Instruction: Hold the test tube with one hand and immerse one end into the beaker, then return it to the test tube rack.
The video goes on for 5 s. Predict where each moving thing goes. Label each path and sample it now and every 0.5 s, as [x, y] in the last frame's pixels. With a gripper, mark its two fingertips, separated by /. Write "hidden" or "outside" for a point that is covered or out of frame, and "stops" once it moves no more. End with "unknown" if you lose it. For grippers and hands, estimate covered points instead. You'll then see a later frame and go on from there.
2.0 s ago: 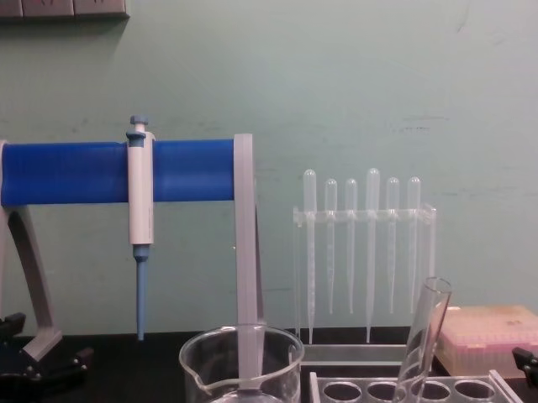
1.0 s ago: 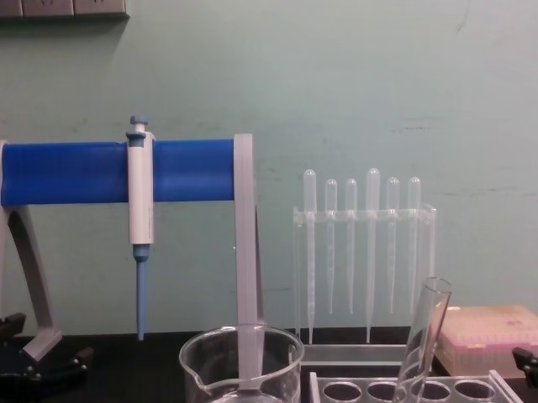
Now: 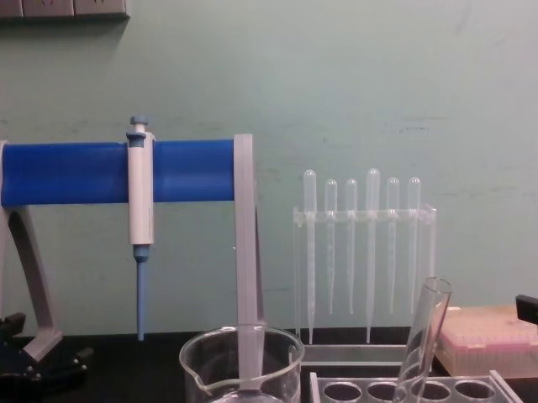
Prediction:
glass test tube: [413, 380] [413, 380] [413, 380] [413, 380] [413, 380] [413, 379] [416, 376] [418, 369] [418, 321] [411, 265] [403, 243]
robot's right gripper: [524, 309]/outside outside [485, 400]/[481, 339] [416, 372]/[424, 318] [383, 353]/[397, 304] [385, 347]/[397, 308] [392, 334]/[396, 318] [394, 332]/[397, 321] [397, 272]/[398, 262] [382, 202]/[381, 195] [373, 191]/[372, 185]

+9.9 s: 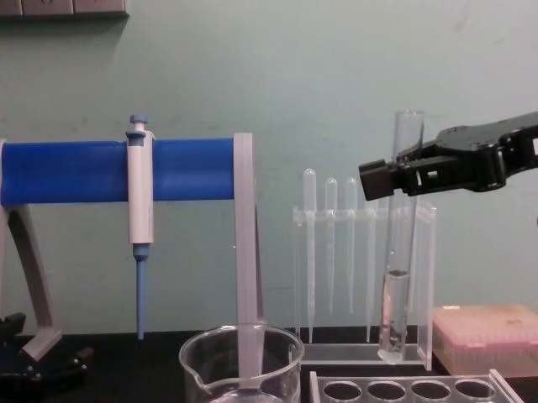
glass test tube: [400, 238] [352, 235] [303, 232] [263, 237] [260, 274] [256, 311] [254, 333] [253, 341] stops
robot's right gripper: [369, 188]/[368, 181] [323, 160]/[324, 154] [264, 151]/[267, 145] [233, 191]/[236, 184] [222, 249]/[226, 241] [220, 285]/[224, 276] [221, 307]/[225, 297] [219, 314]/[223, 304] stops

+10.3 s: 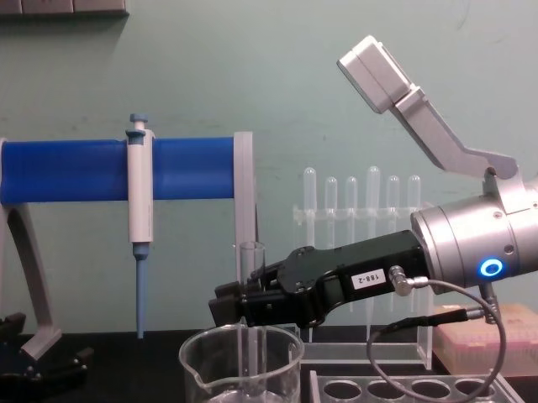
glass test tube: [253, 341] [253, 341] [253, 341] [253, 341] [253, 340] [250, 299] [262, 209] [321, 174] [381, 214] [424, 273] [419, 298]
robot's right gripper: [219, 313]/[223, 302] [219, 313]/[224, 302] [219, 313]/[224, 302] [219, 313]/[224, 302] [219, 313]/[224, 302] [215, 277]/[219, 267] [222, 152]/[225, 145] [285, 106]/[287, 101] [370, 170]/[370, 162] [393, 225]/[397, 215] [386, 247]/[390, 237]

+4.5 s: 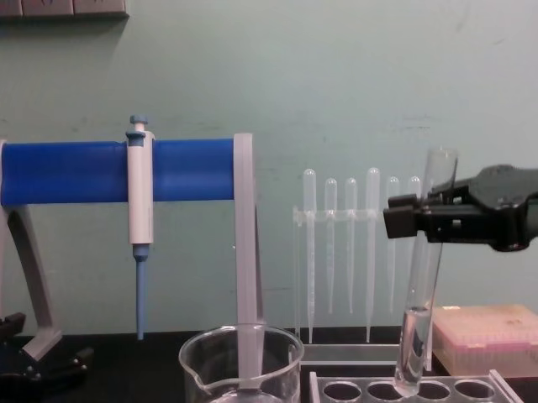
glass test tube: [424, 273] [419, 298] [415, 323] [409, 346] [406, 360] [407, 369] [407, 378] stops
robot's right gripper: [393, 225]/[397, 215] [386, 247]/[390, 237] [382, 278]/[386, 267] [376, 308]/[381, 296] [373, 326]/[378, 314] [372, 330]/[377, 318] [364, 341]/[378, 307] [356, 257]/[382, 211] [419, 185]/[473, 166] [429, 243]/[491, 230] [420, 276]/[482, 260]

